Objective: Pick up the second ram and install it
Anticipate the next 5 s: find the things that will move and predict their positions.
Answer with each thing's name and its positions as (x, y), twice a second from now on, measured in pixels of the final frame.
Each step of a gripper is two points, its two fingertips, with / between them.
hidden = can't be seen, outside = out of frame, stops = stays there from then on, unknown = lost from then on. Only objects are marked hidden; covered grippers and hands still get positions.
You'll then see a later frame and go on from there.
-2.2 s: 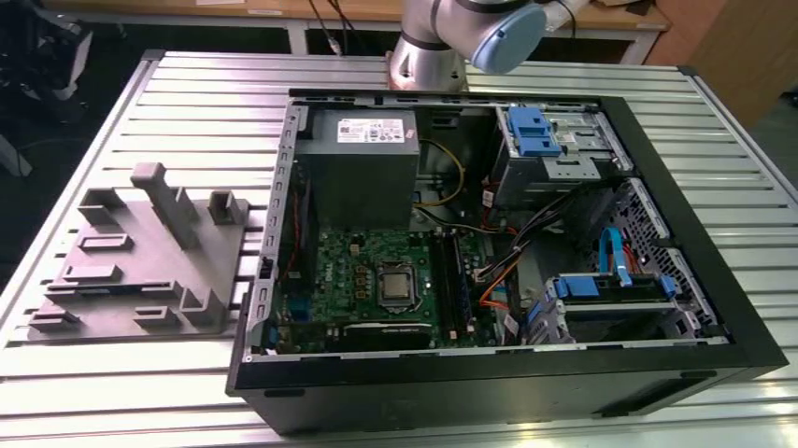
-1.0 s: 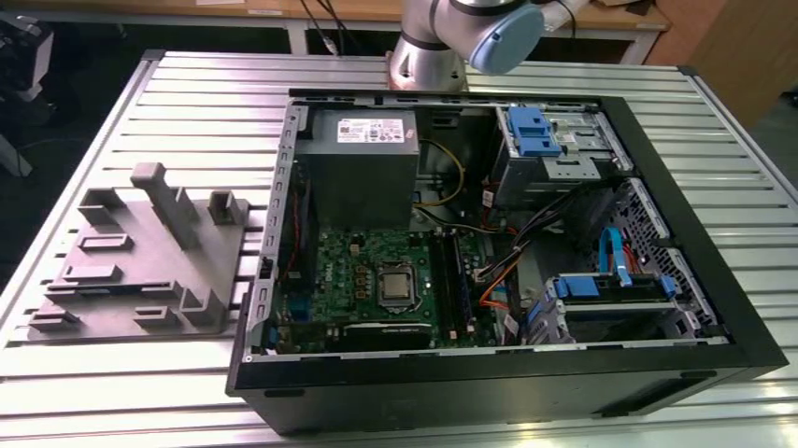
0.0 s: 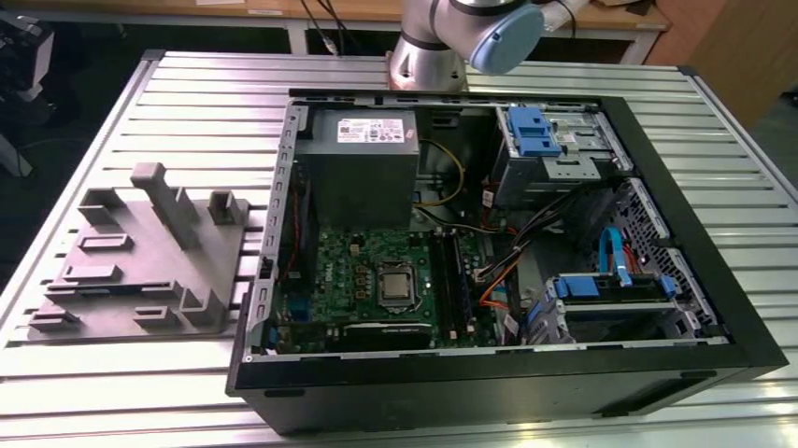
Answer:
gripper: (44, 118)/(44, 118) (46, 119)/(46, 119) (45, 122)/(45, 122) (44, 125)/(44, 125) (44, 126)/(43, 126) (40, 130)/(40, 130) (35, 137)/(35, 137) (30, 145)/(30, 145) (31, 150)/(31, 150) (37, 157)/(36, 157) (41, 160)/(41, 160)

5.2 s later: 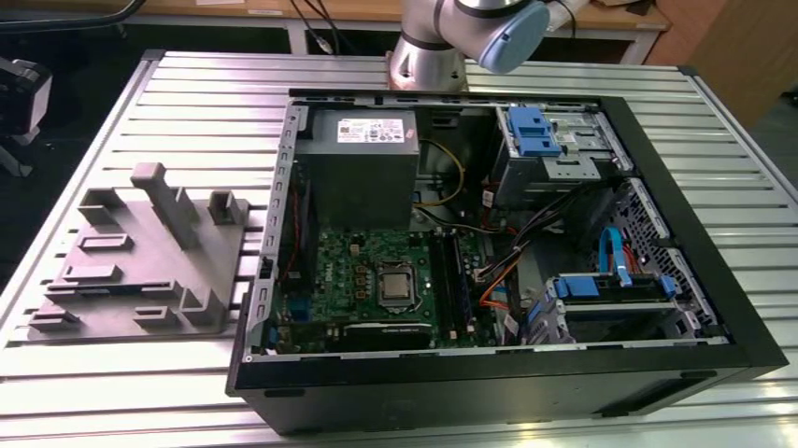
gripper: (41, 160)/(41, 160) (46, 164)/(45, 164) (52, 168)/(52, 168) (58, 171)/(57, 171) (59, 177)/(59, 177) (61, 184)/(61, 184) (62, 192)/(62, 192) (65, 198)/(65, 198) (70, 203)/(69, 203) (74, 208)/(74, 208) (78, 212)/(78, 212)

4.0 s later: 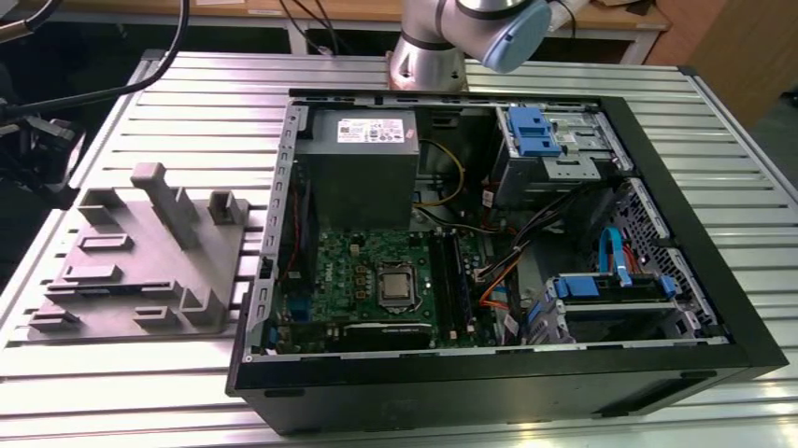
gripper: (70, 203)/(69, 203) (74, 208)/(74, 208) (78, 212)/(78, 212) (82, 216)/(81, 216) (83, 217)/(83, 217) (85, 219)/(85, 219) stops

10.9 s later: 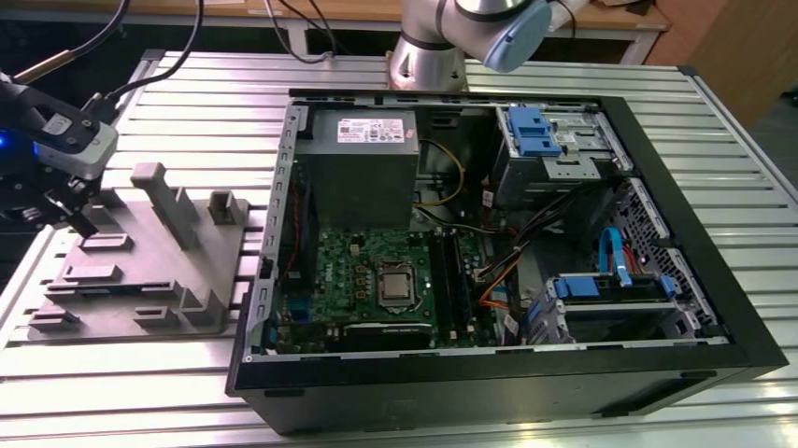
gripper: (89, 231)/(89, 231) (90, 233)/(89, 233) (90, 234)/(90, 234) (90, 236)/(90, 236) (91, 238)/(91, 238) (91, 239)/(91, 239) (91, 239)/(91, 239) (92, 242)/(92, 242) (93, 244)/(93, 244) (94, 248)/(94, 248) (95, 251)/(95, 252)

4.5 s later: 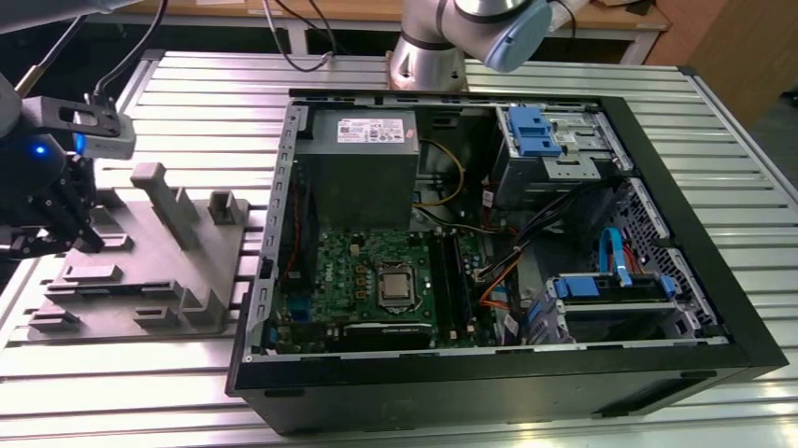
gripper: (94, 248)/(94, 248) (95, 251)/(95, 252) (96, 253)/(96, 253) (96, 255)/(96, 255) (97, 259)/(97, 259) (97, 262)/(97, 262) (99, 266)/(99, 266) (99, 269)/(99, 270) (100, 275)/(100, 275) stops

